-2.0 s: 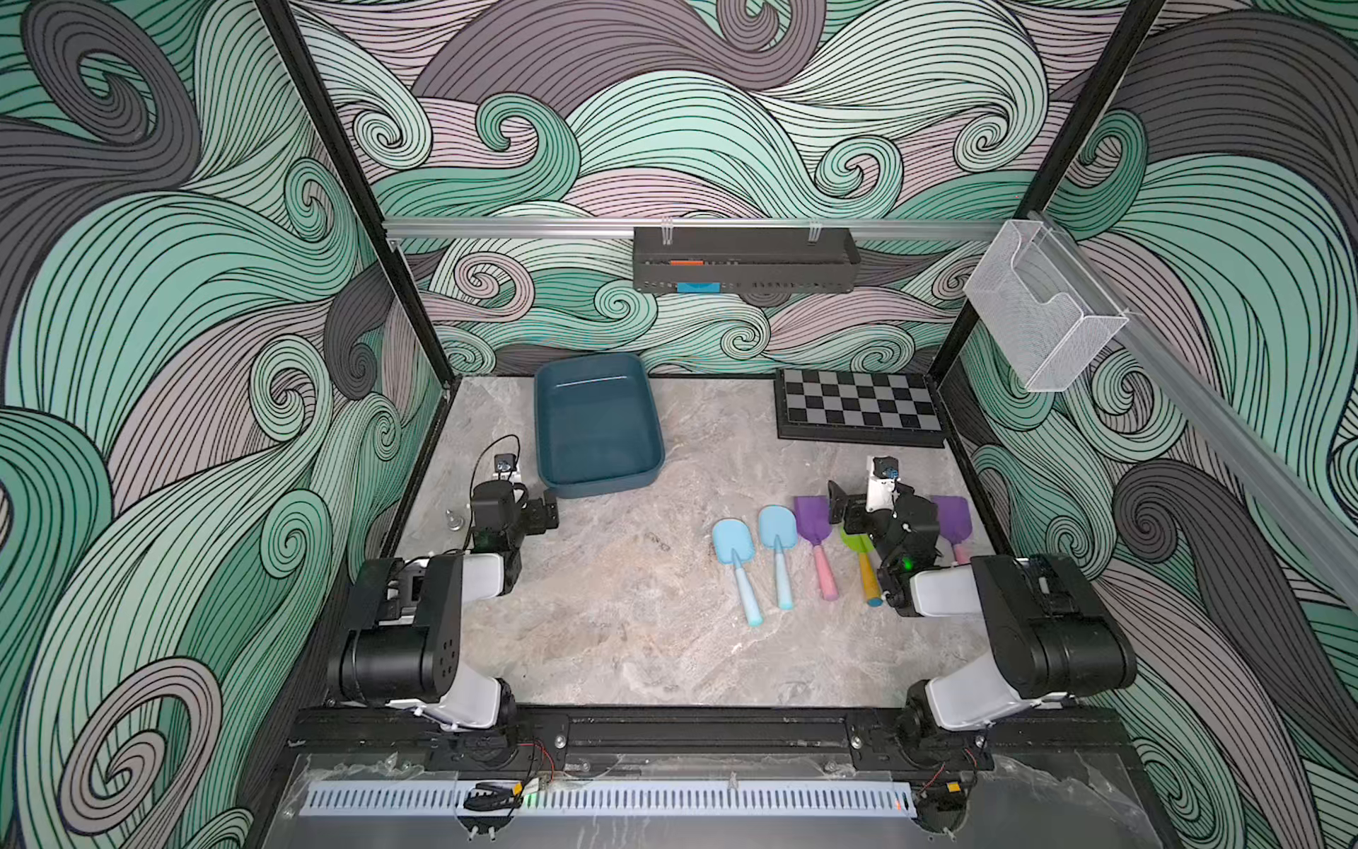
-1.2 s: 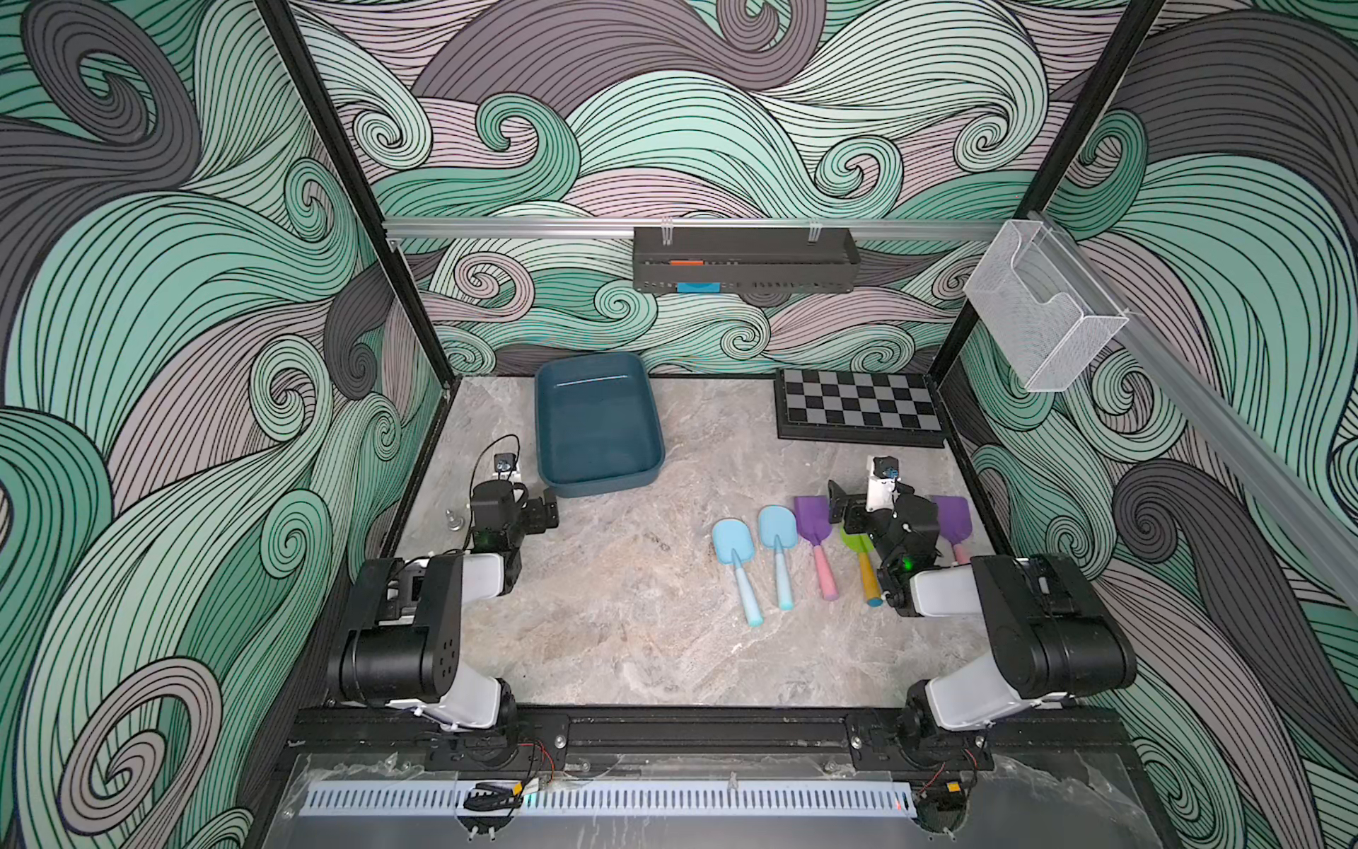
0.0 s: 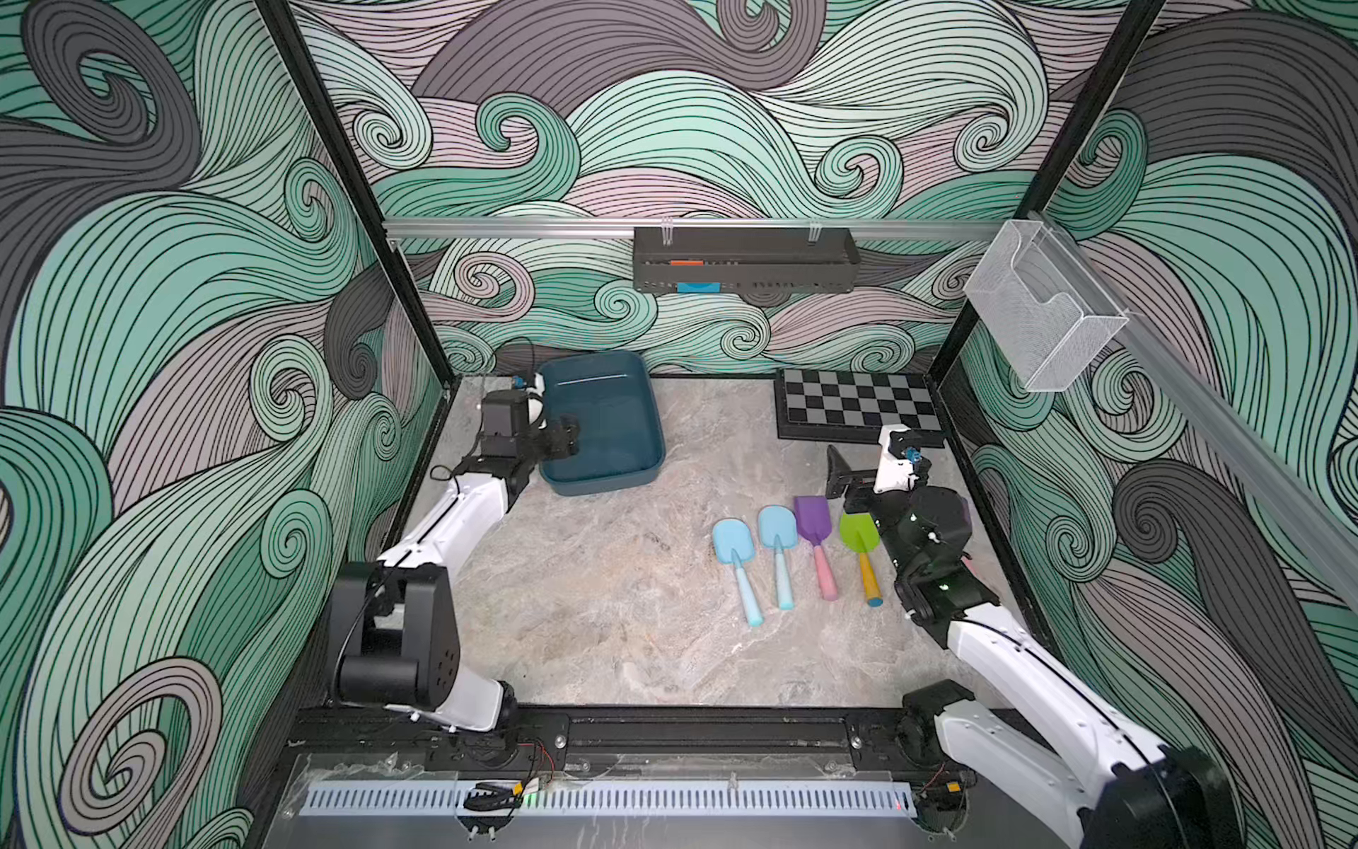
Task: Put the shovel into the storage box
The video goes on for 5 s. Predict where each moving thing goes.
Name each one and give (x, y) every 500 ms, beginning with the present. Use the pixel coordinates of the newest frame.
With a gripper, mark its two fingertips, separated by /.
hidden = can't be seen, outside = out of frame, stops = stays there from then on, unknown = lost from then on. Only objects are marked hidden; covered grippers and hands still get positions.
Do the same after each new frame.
dark teal storage box: (598, 422) (598, 422) (598, 422) (598, 424) (600, 441) (608, 477) (613, 498) (611, 492) (612, 492) (617, 491) (623, 485)
left gripper: (575, 422)/(575, 452) (634, 441)/(632, 469) (644, 450)/(639, 477) (646, 455)/(640, 481) (660, 479)/(652, 501) (692, 526)/(679, 549) (702, 550)/(687, 574) (666, 520)/(656, 548) (660, 448)/(651, 470) (664, 434)/(653, 451) (674, 439)/(663, 455)
right gripper: (830, 448)/(828, 495) (800, 490)/(806, 533) (771, 472)/(782, 512) (758, 463)/(769, 500) (756, 475)/(767, 511) (758, 497)/(769, 531) (757, 516)/(768, 552) (757, 529)/(770, 562) (758, 529)/(771, 563) (755, 531)/(768, 565) (733, 523)/(746, 557)

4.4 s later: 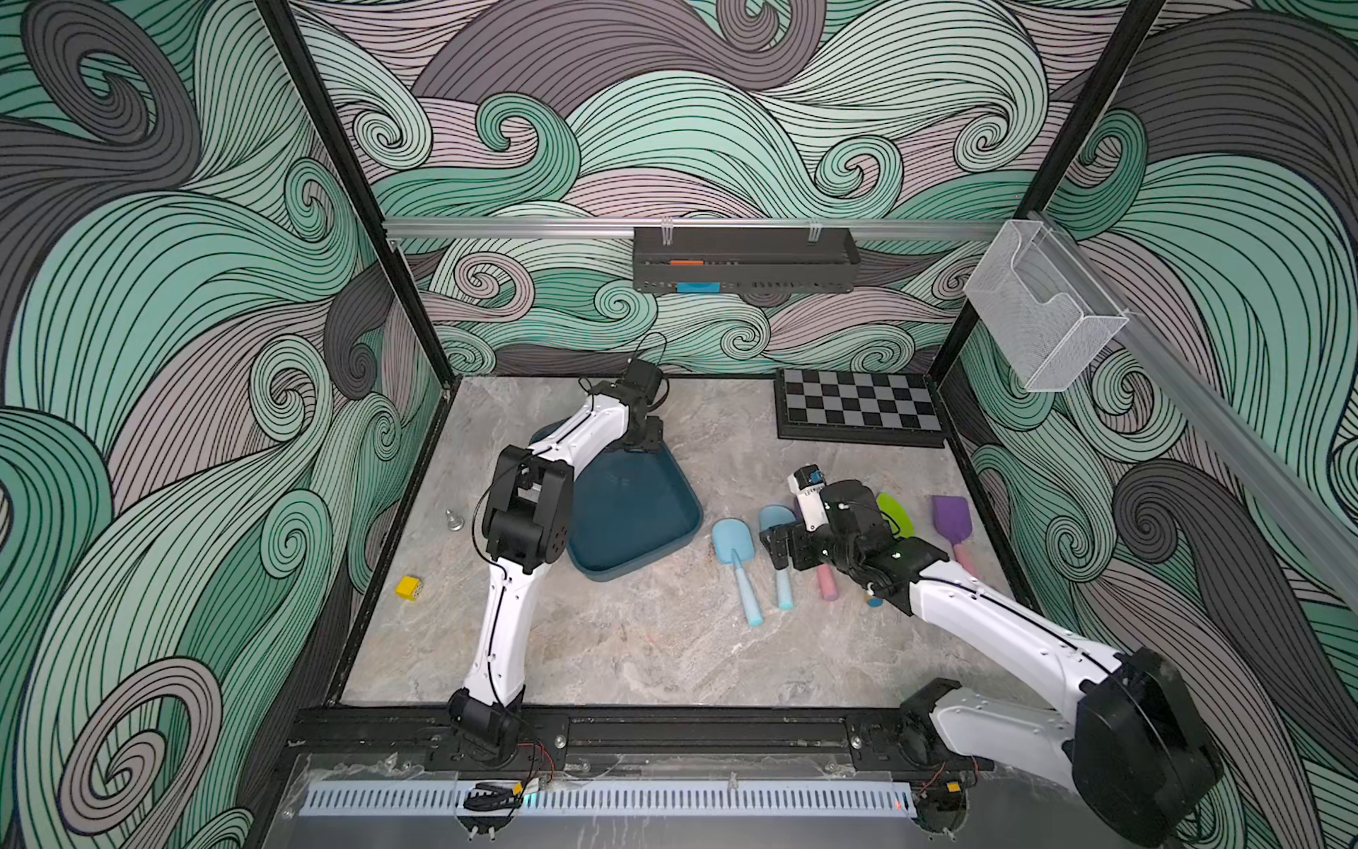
dark teal storage box: (615, 492) (621, 486) (627, 480) (635, 475) (647, 475) stops
left gripper: (662, 433)/(651, 450) (672, 438)/(661, 455) (682, 444)/(671, 459) (694, 450)/(683, 465) (708, 457)/(698, 475) (696, 460)/(688, 482) (684, 463)/(677, 488) (677, 469)/(669, 497) (673, 481)/(665, 507) (671, 487)/(662, 513) (671, 493)/(665, 519)
right gripper: (760, 533)/(772, 567) (738, 524)/(750, 558) (716, 516)/(728, 550) (699, 512)/(712, 545) (706, 525)/(719, 559) (716, 552)/(731, 585) (726, 578)/(742, 611) (729, 600)/(748, 632) (731, 610)/(747, 640) (734, 604)/(749, 629) (738, 594)/(751, 608)

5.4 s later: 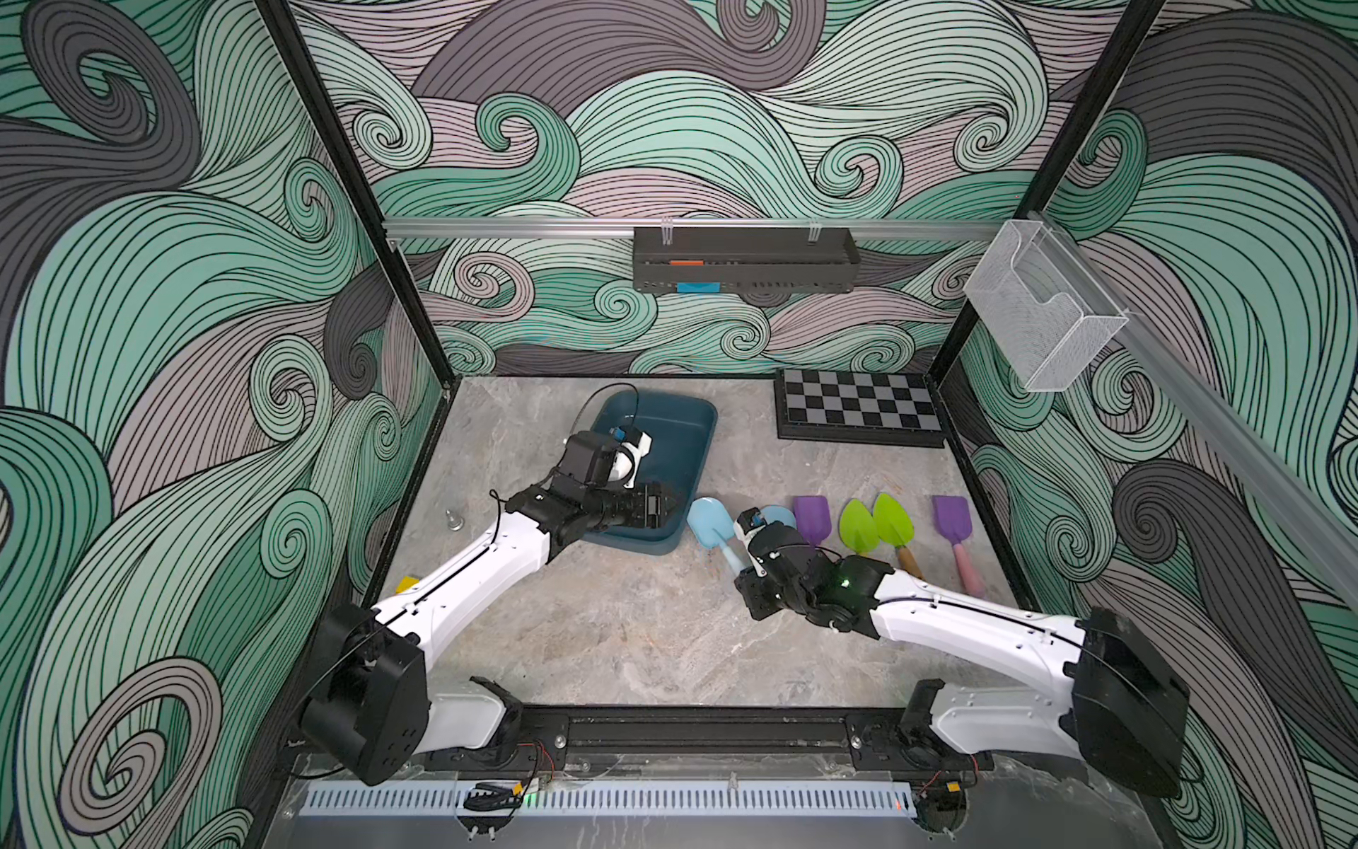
light blue shovel: (726, 543) (736, 551) (743, 549) (735, 531) (725, 521) (720, 520) (687, 463) (670, 478) (692, 492) stops
left gripper: (673, 497)/(668, 524) (678, 497)/(673, 524) (684, 497)/(677, 523) (694, 495)/(688, 516) (700, 488)/(696, 500) (700, 486)/(698, 493) (675, 425)/(673, 432) (666, 442)/(662, 448) (688, 457)/(684, 464) (697, 457)/(686, 468) (680, 450)/(667, 464)
right gripper: (738, 577)/(751, 588) (750, 582)/(763, 592) (757, 580)/(769, 589) (746, 566)/(759, 573) (734, 559)/(749, 565) (721, 560)/(741, 585) (742, 571)/(760, 605) (761, 582)/(776, 616) (766, 585)/(780, 619) (771, 593)/(784, 625) (772, 589)/(785, 614)

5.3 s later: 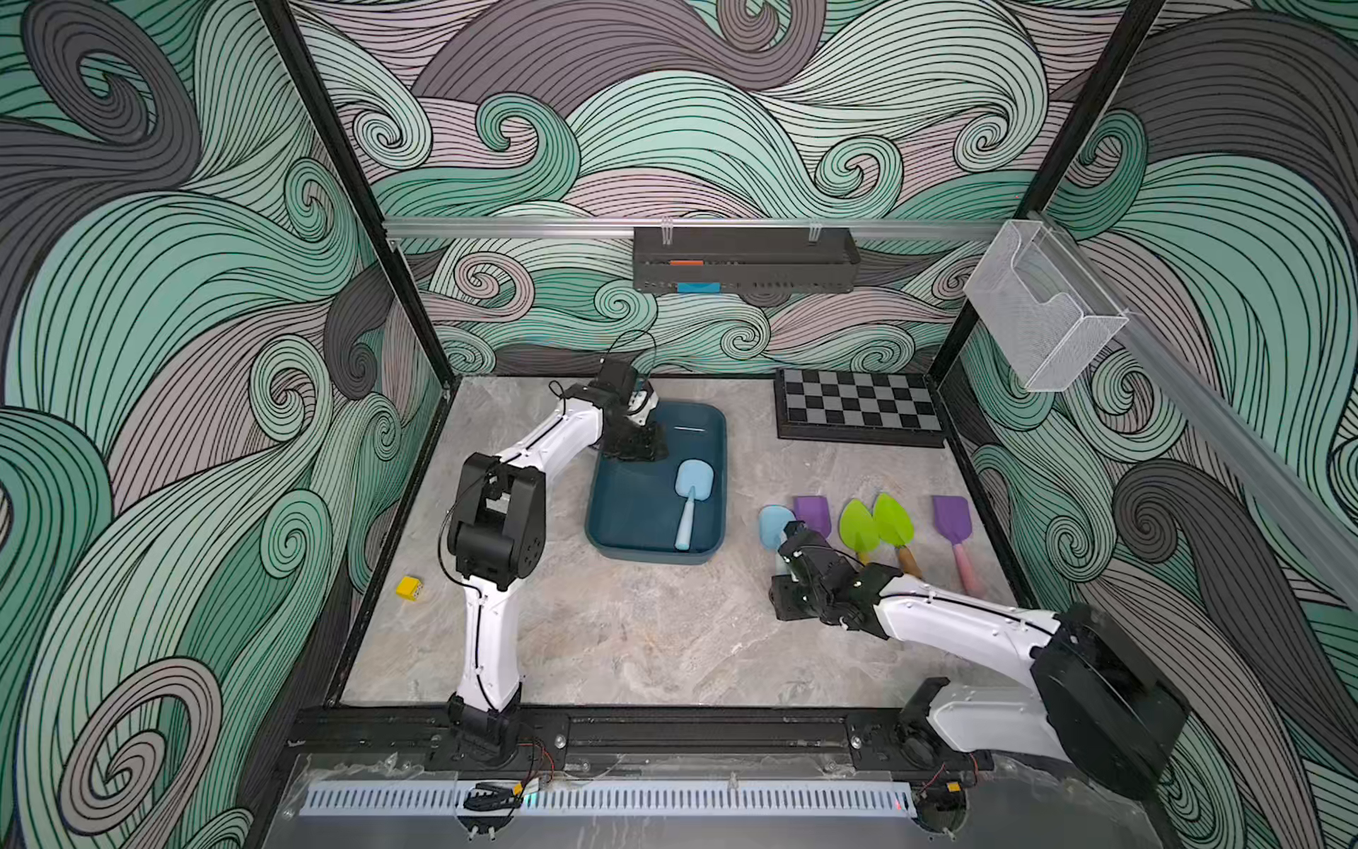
light blue shovel: (779, 550) (771, 544) (762, 502) (754, 499) (755, 497) (719, 483) (661, 463) (652, 483) (653, 495) stops
left gripper: (666, 446)/(654, 461) (684, 446)/(673, 465) (727, 466)/(716, 483) (737, 467)/(735, 478) (740, 471)/(738, 478) (705, 457)/(703, 464) (649, 434)/(646, 442) (644, 451)/(639, 457) (645, 462)/(640, 469) (647, 458)/(634, 471) (659, 451)/(646, 465)
right gripper: (772, 586)/(785, 605) (774, 580)/(787, 589) (767, 550)/(779, 554) (756, 546)/(769, 555) (744, 553)/(760, 582) (745, 555)/(761, 589) (767, 570)/(779, 606) (773, 571)/(785, 607) (777, 569)/(787, 605) (789, 560)/(796, 596) (805, 552)/(808, 586)

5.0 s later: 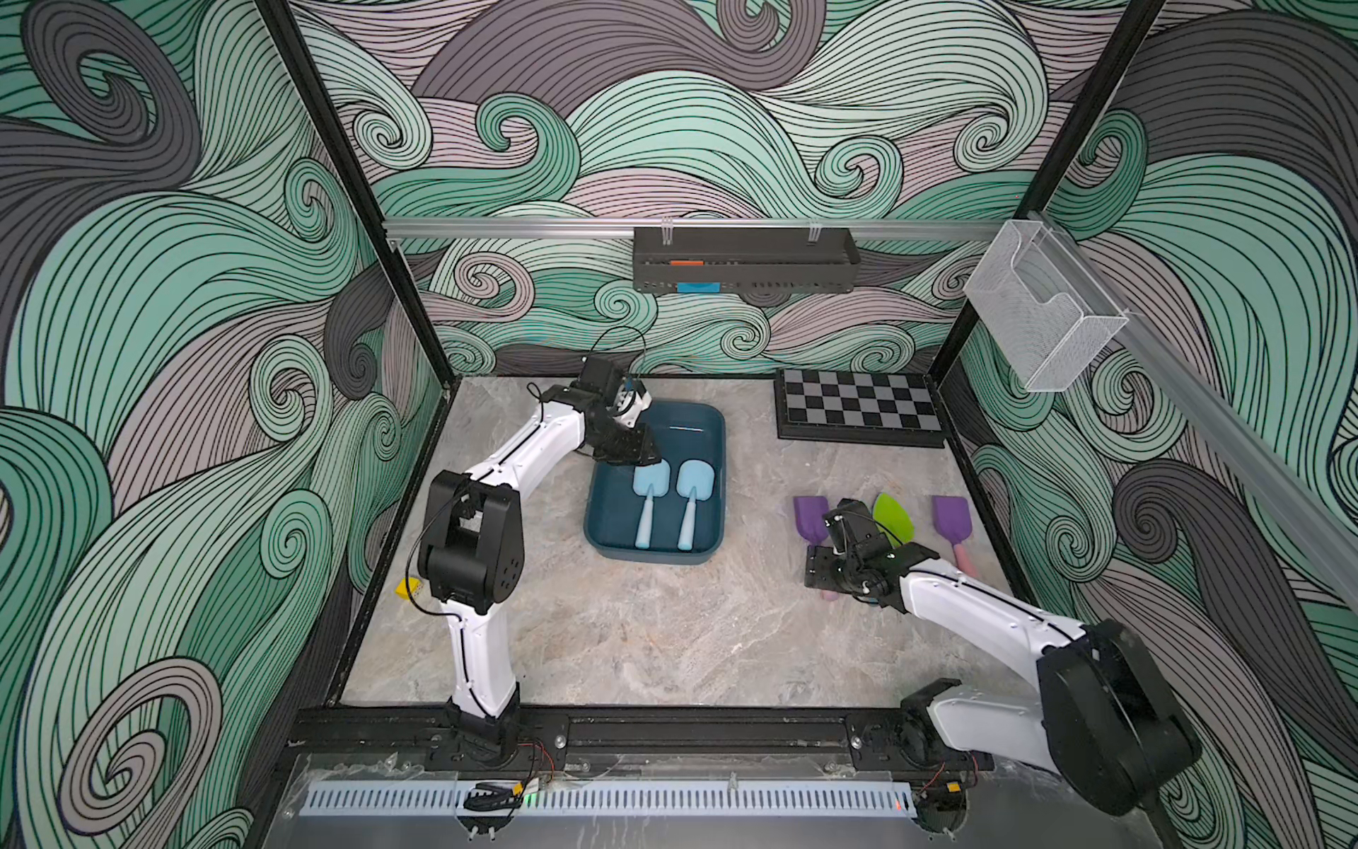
purple shovel with pink handle: (817, 539) (814, 539) (793, 525) (761, 509) (749, 512) (740, 504) (695, 474) (635, 458) (628, 484) (629, 494) (629, 499)
left gripper: (660, 450)/(647, 465) (688, 462)/(676, 479) (718, 474)/(708, 490) (741, 481)/(732, 494) (746, 483)/(742, 492) (739, 473)/(735, 481) (692, 440)/(688, 449) (635, 424)/(631, 432) (630, 448)/(626, 455) (633, 458)/(626, 466) (644, 454)/(631, 466)
right gripper: (806, 552)/(808, 586) (806, 559)/(815, 575) (790, 554)/(802, 560) (761, 546)/(774, 552) (747, 550)/(761, 563) (744, 550)/(761, 582) (749, 549)/(768, 587) (758, 567)/(774, 603) (774, 565)/(786, 601) (800, 553)/(805, 586) (832, 539)/(827, 572)

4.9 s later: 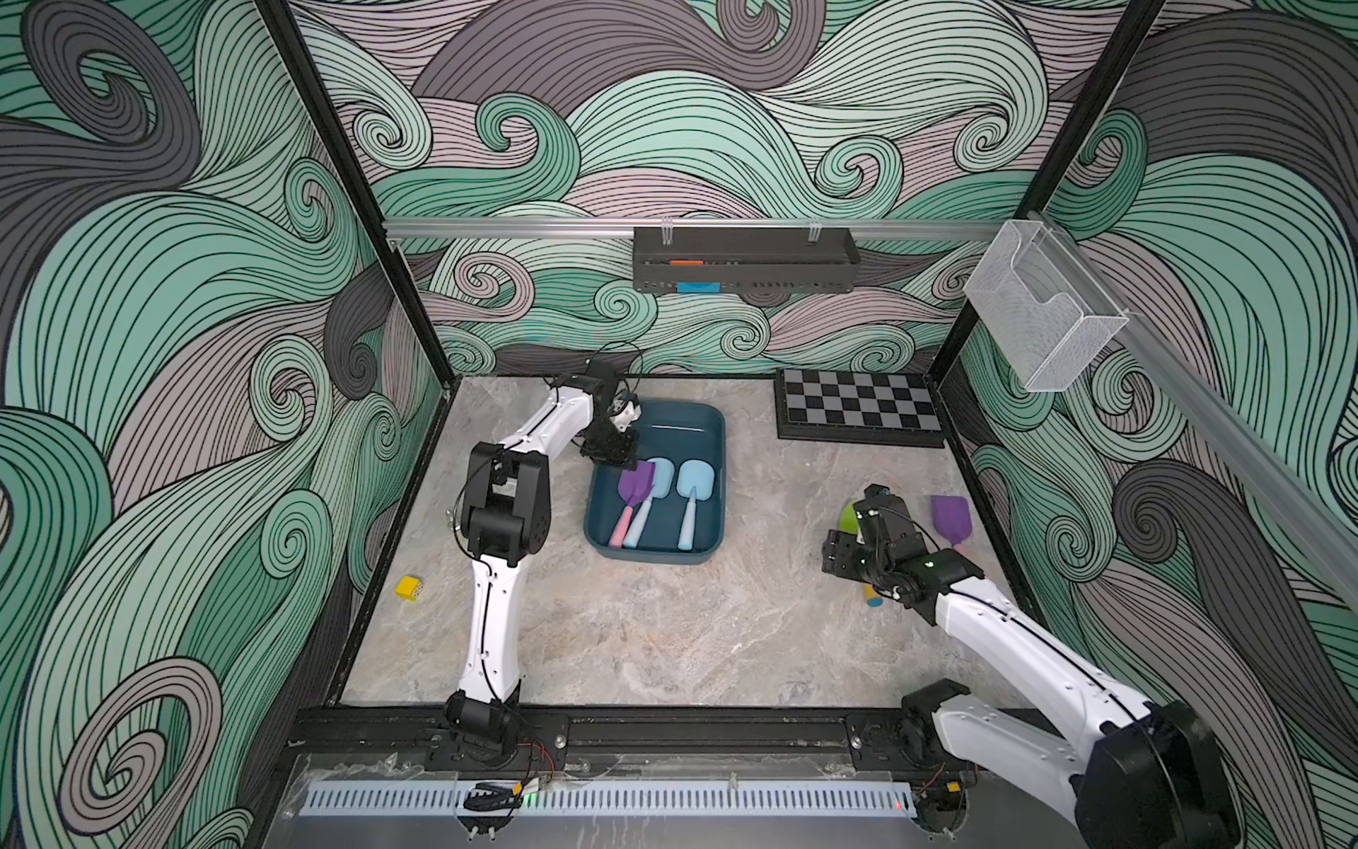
green shovel with yellow handle: (862, 548) (862, 548) (855, 548) (804, 531) (770, 522) (762, 515) (758, 505) (698, 442) (702, 475) (698, 499) (696, 501)
left gripper: (639, 458)/(626, 469) (658, 441)/(645, 456) (666, 446)/(654, 461) (709, 461)/(698, 475) (745, 465)/(734, 480) (756, 479)/(752, 488) (754, 470)/(750, 478) (694, 409)/(689, 418) (699, 443)/(694, 449) (704, 465)/(697, 472) (702, 465)/(690, 475)
right gripper: (828, 537)/(823, 571) (842, 545)/(836, 573) (847, 558)/(857, 567) (800, 552)/(811, 560) (768, 545)/(781, 554) (761, 540)/(774, 552) (761, 531)/(777, 563) (819, 521)/(826, 551) (856, 518)/(859, 544) (868, 521)/(863, 546) (900, 524)/(889, 550)

